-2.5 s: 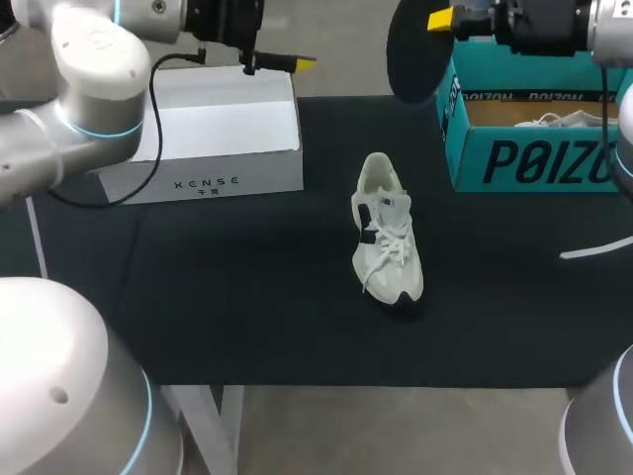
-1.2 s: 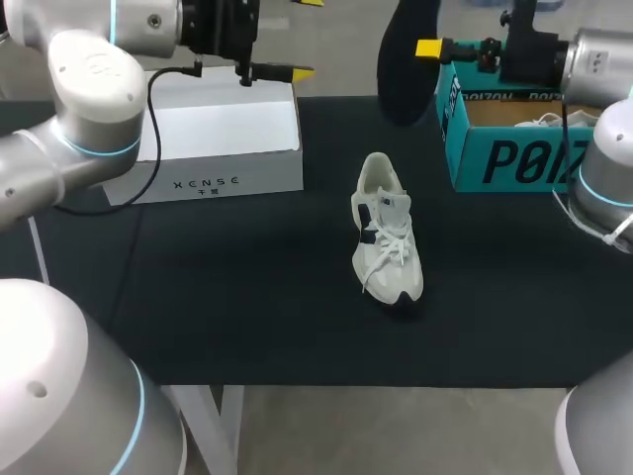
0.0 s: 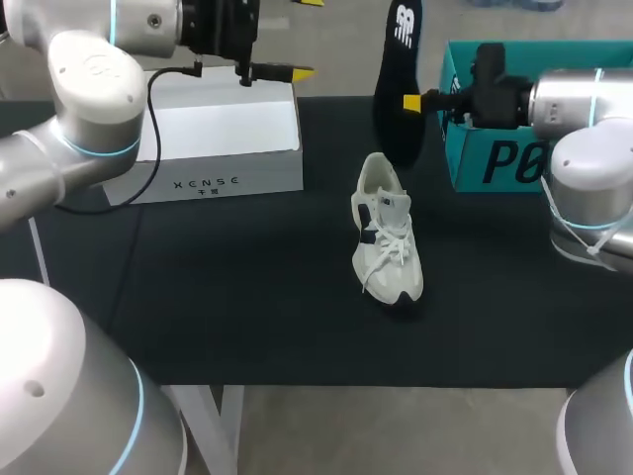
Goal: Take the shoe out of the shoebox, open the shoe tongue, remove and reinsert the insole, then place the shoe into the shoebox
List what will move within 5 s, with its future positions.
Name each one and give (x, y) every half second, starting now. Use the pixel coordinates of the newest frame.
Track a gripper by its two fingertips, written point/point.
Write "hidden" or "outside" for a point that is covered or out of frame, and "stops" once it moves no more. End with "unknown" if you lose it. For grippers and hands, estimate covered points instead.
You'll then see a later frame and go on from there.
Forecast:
black insole: (401, 77) (392, 99) (384, 122) (378, 142) (380, 156) (385, 168) (381, 185) (381, 200) (382, 214) (383, 225) (384, 229)
robot's right gripper: (405, 102)/(406, 102) (388, 122)/(389, 121) (384, 135)/(385, 134) (382, 158)/(383, 158) (385, 173)/(386, 173) (384, 175)/(389, 174) (381, 169)/(382, 169) (382, 172)/(388, 171) (380, 177)/(381, 177) (384, 172)/(391, 172) (385, 190)/(385, 190)

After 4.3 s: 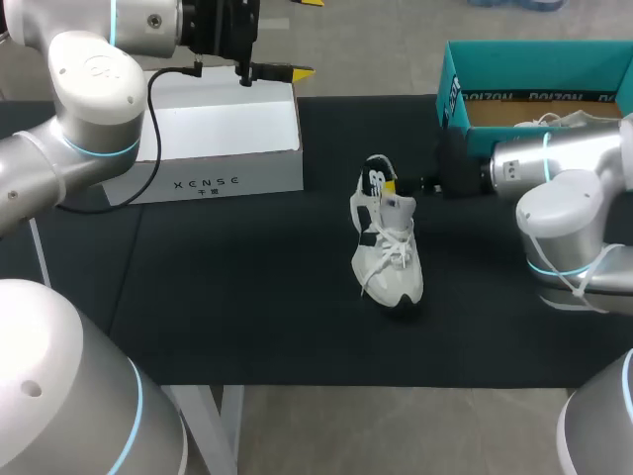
black insole: (383, 223) (384, 227) (384, 232) (385, 235) stops
robot's right gripper: (381, 192)/(384, 191) (385, 175)/(385, 175) (387, 192)/(388, 191) (377, 170)/(394, 168) (383, 143)/(394, 149) (399, 144)/(399, 144) (407, 150)/(407, 150) (403, 148)/(403, 148) (397, 161)/(397, 161) (396, 168)/(396, 168) (387, 164)/(388, 164)

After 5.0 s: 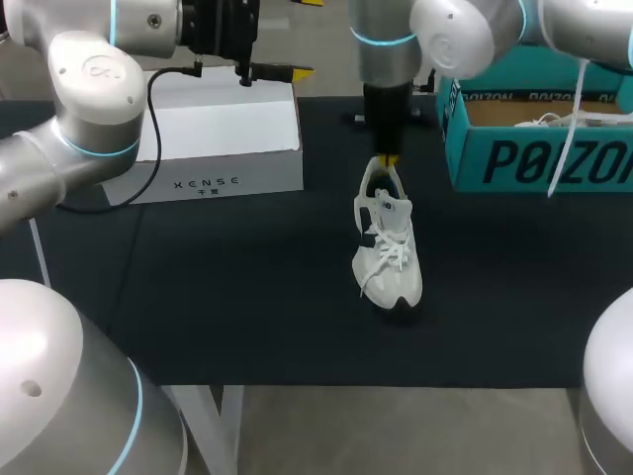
robot's right gripper: (387, 164)/(388, 164) (394, 185)/(394, 185) (384, 205)/(384, 205) (382, 195)/(382, 195) (391, 202)/(391, 202) (381, 212)/(382, 212) (386, 196)/(386, 196) (393, 202)/(393, 202) (387, 212)/(387, 212) (389, 196)/(389, 196) (392, 202)/(392, 202)

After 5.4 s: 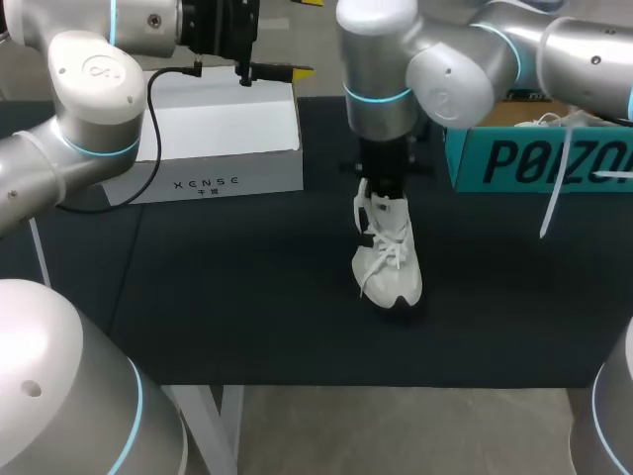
robot's left gripper: (320, 11)/(312, 69) (320, 11)/(312, 69) (320, 11)/(312, 69) (320, 11)/(312, 69) (320, 11)/(312, 69) (320, 11)/(312, 69) (320, 11)/(312, 69) (320, 11)/(312, 69) (320, 11)/(312, 69) (320, 11)/(312, 69) outside/(282, 17)
robot's right gripper: (387, 209)/(388, 209) (369, 204)/(406, 206) (366, 202)/(413, 204) (366, 206)/(414, 208) (361, 212)/(411, 214) (379, 230)/(409, 228) (395, 224)/(395, 224) (386, 208)/(387, 208) (385, 179)/(385, 179) (385, 180)/(385, 180) (391, 166)/(391, 166)

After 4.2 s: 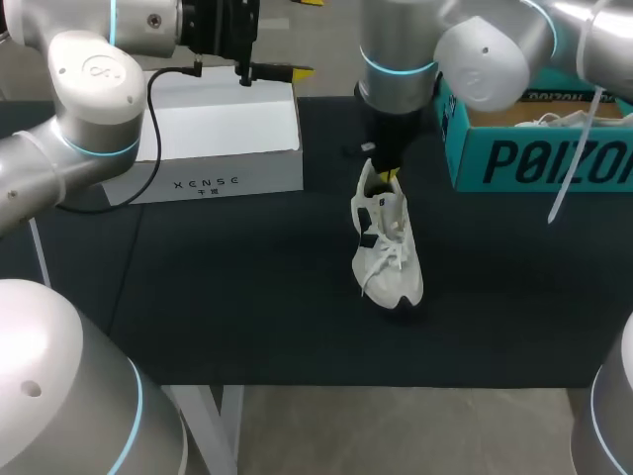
white sneaker: (387, 237) (387, 237) (387, 237) (387, 237) (387, 237) (387, 237) (387, 232) (388, 227) (395, 204) (393, 171) (392, 151)
robot's left gripper: (320, 11)/(312, 69) outside/(306, 44) outside/(272, 22) outside/(258, 30) stops
robot's right gripper: (385, 178)/(385, 178) (378, 171)/(378, 171) (394, 161)/(394, 161) (395, 157)/(395, 157) (386, 159)/(386, 159) (384, 159)/(385, 147) (380, 177)/(381, 162) (380, 173)/(381, 168) (390, 145)/(391, 141) (397, 109)/(399, 106) (405, 74)/(407, 71)

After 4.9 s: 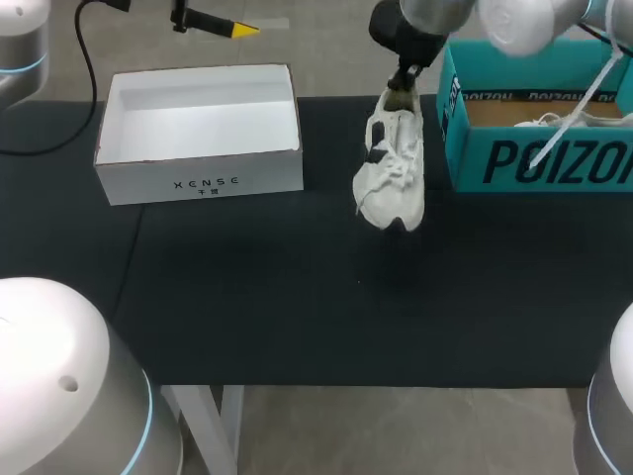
white sneaker: (392, 161) (395, 110) (398, 59) (402, 8) (450, 14) (495, 18) (513, 22) (517, 20) (547, 31) (548, 55) (548, 92)
robot's right gripper: (403, 91)/(405, 88) (423, 20)/(426, 18) (426, 14)/(431, 13) outside outside (578, 6)/(583, 6) (590, 9)/(594, 9) (594, 5)/(599, 5) (624, 16)/(629, 16) (623, 42)/(627, 42) (618, 72)/(623, 72)

